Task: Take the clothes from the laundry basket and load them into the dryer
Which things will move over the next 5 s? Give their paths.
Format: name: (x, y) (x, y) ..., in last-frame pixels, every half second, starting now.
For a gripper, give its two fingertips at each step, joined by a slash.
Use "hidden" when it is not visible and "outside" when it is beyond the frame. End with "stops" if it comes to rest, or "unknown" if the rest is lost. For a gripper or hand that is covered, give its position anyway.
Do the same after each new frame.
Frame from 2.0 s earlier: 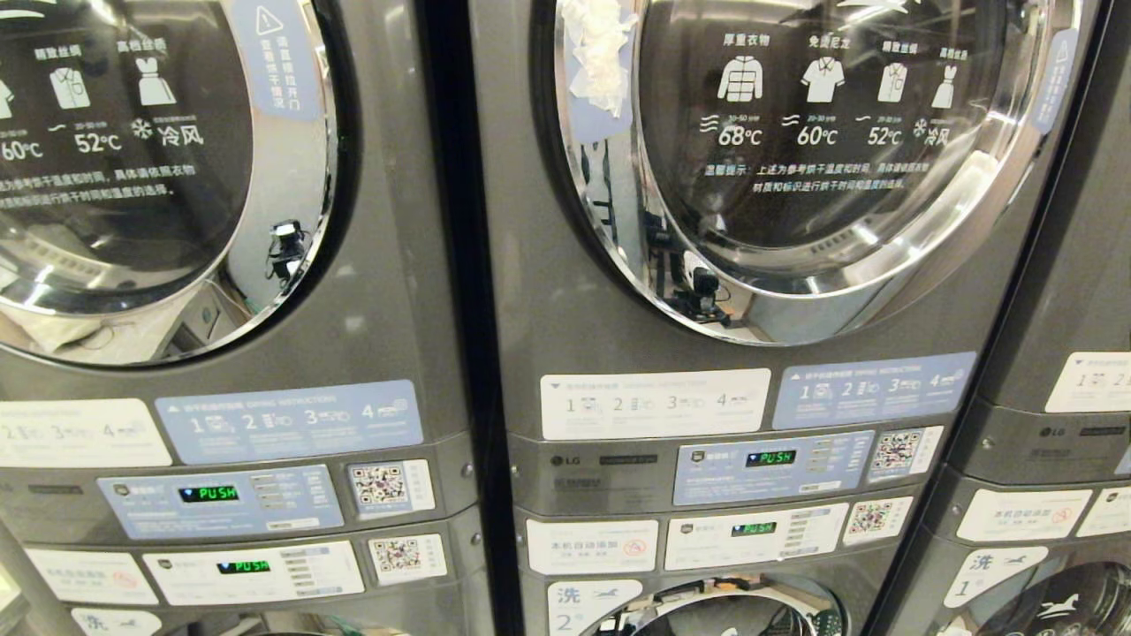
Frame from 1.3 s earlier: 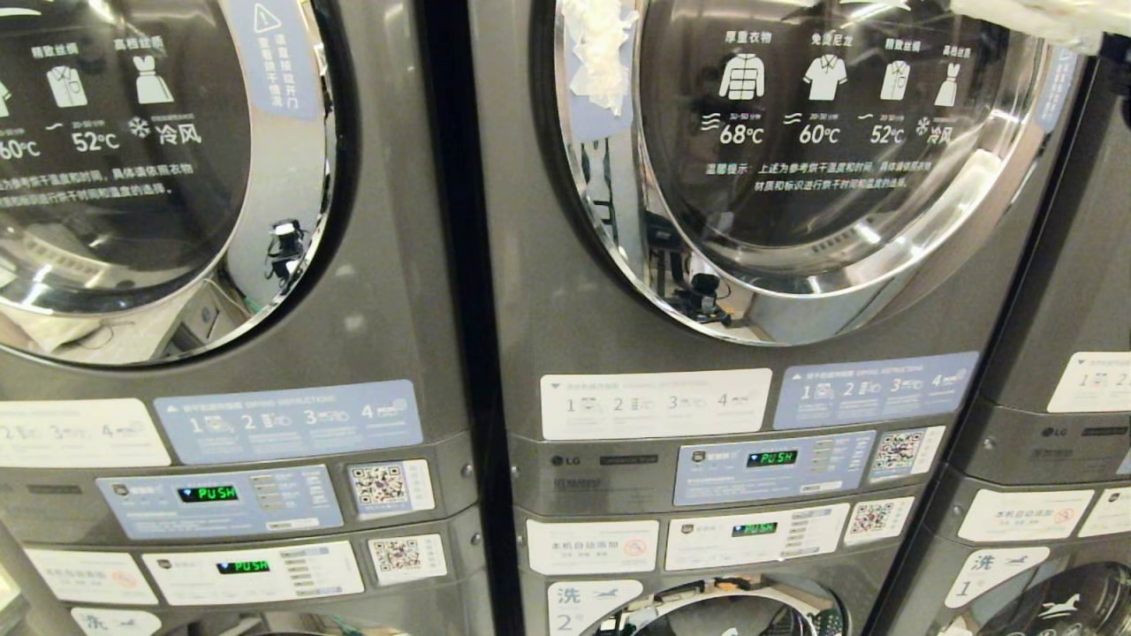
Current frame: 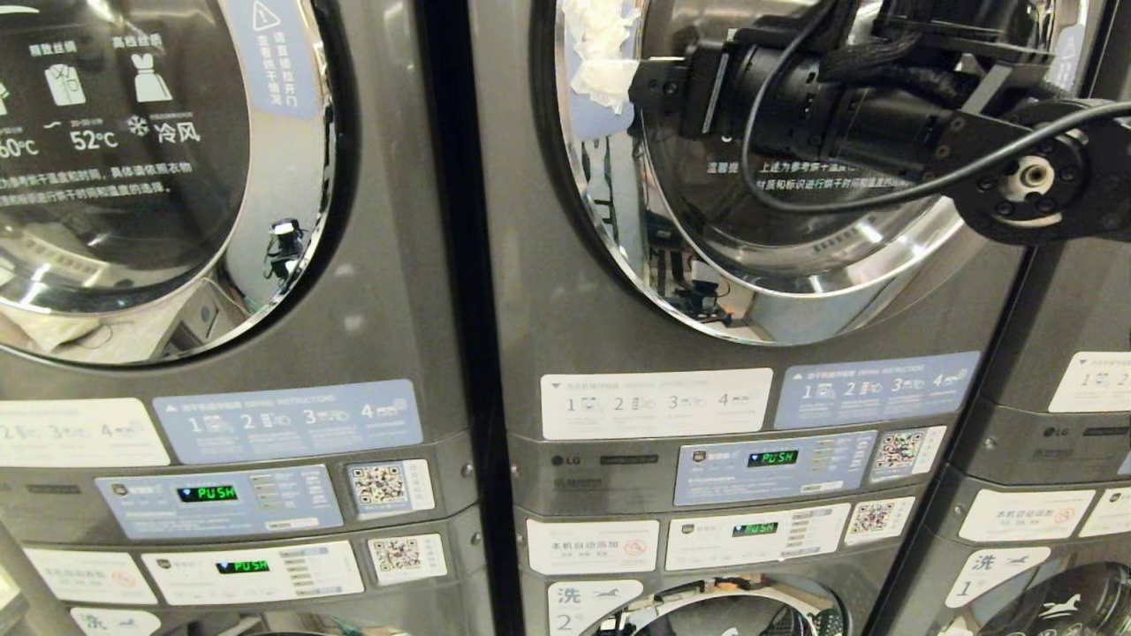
round glass dryer door: (816, 138) (824, 140) (834, 144) (936, 167) (1073, 197) (1114, 203) stops

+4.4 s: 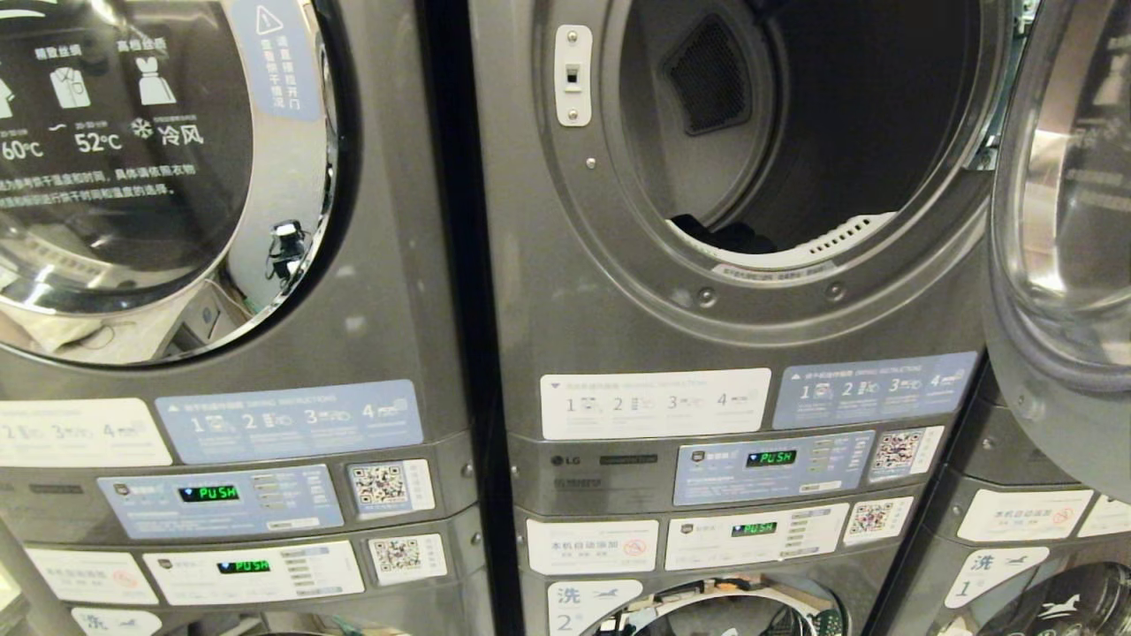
round glass dryer door: (1117, 203) (1117, 203) (1117, 203) (1117, 203) (1117, 203) (1107, 200) (1085, 192) (1033, 165) (1014, 154) (938, 149) (795, 152)

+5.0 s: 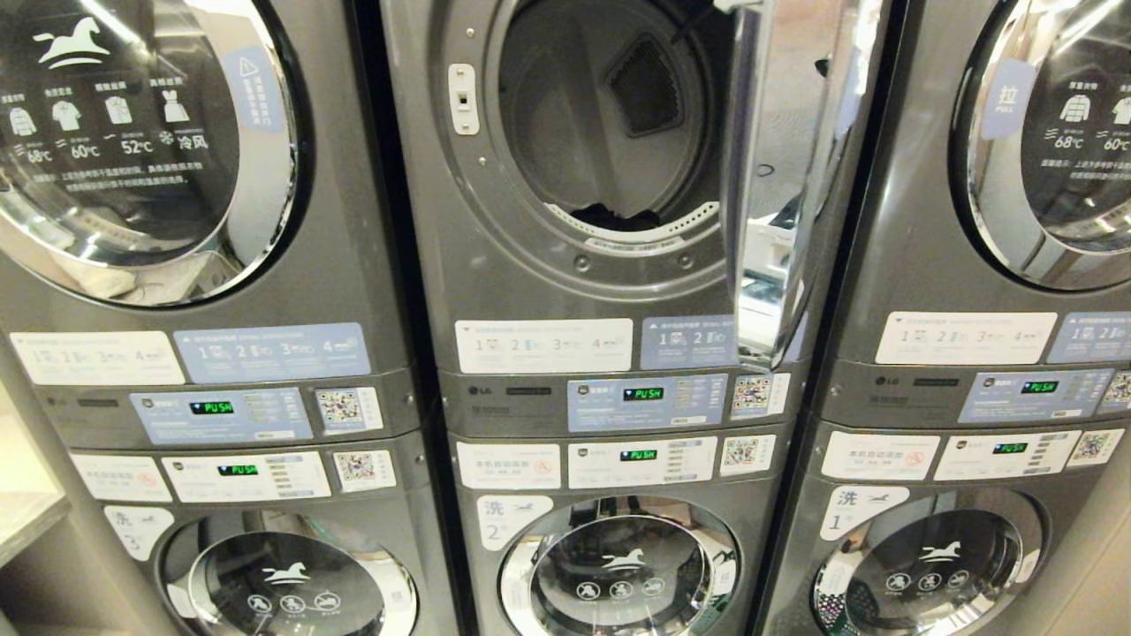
round glass dryer door: (795, 152) (651, 150) (516, 148) (382, 141) (343, 141) (346, 141) (344, 141) (355, 143) (480, 152) (745, 159) (847, 143)
left gripper: outside outside outside outside outside outside outside (132, 149)/(125, 136) (244, 165)/(235, 150) (313, 194)/(304, 177) outside

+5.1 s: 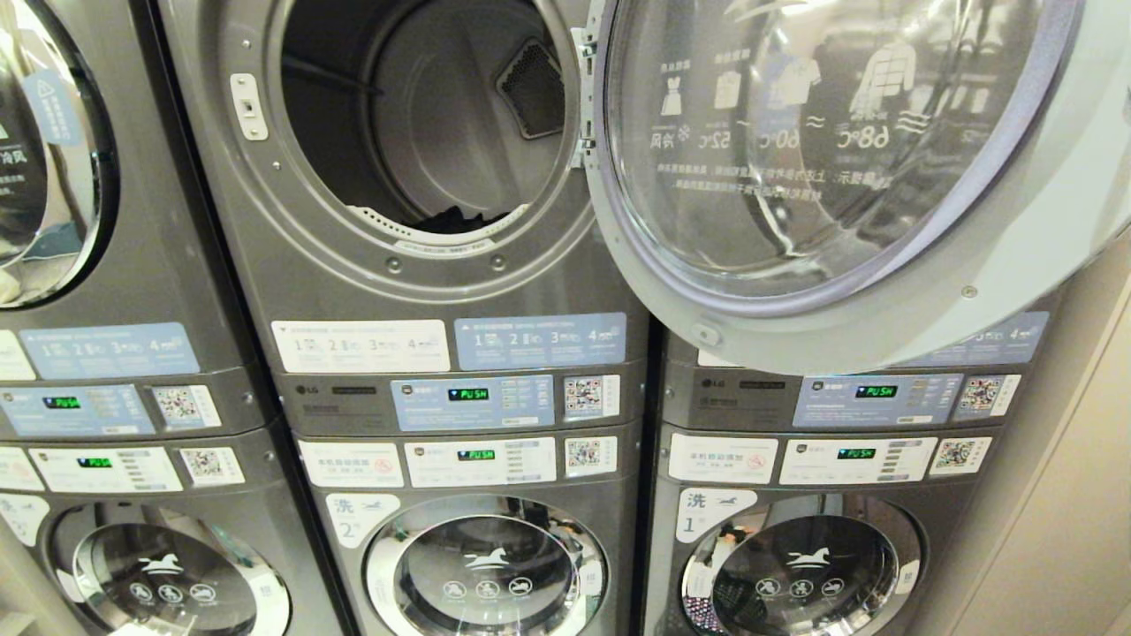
round glass dryer door: (861, 141) (862, 135) (861, 132) (860, 130) (859, 127) (859, 127) (860, 126) (861, 123) (862, 120) (863, 116) (865, 111)

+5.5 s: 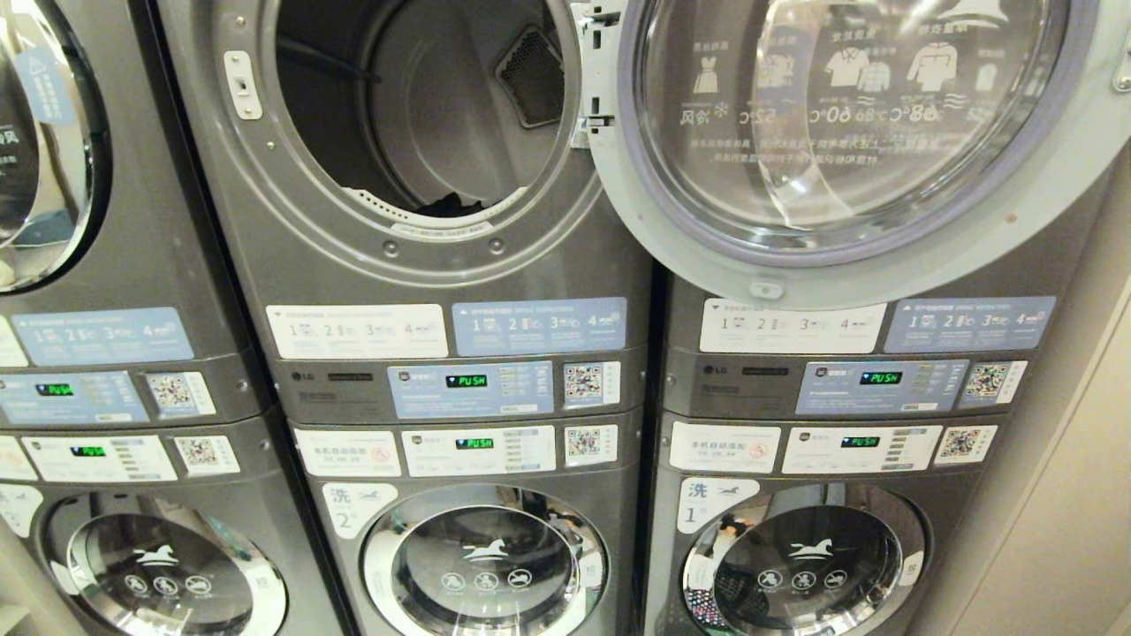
round glass dryer door: (866, 106) (868, 98) (870, 89) (873, 79) (877, 65) (882, 44) (887, 18) (895, 0) (905, 0) (919, 0) hidden

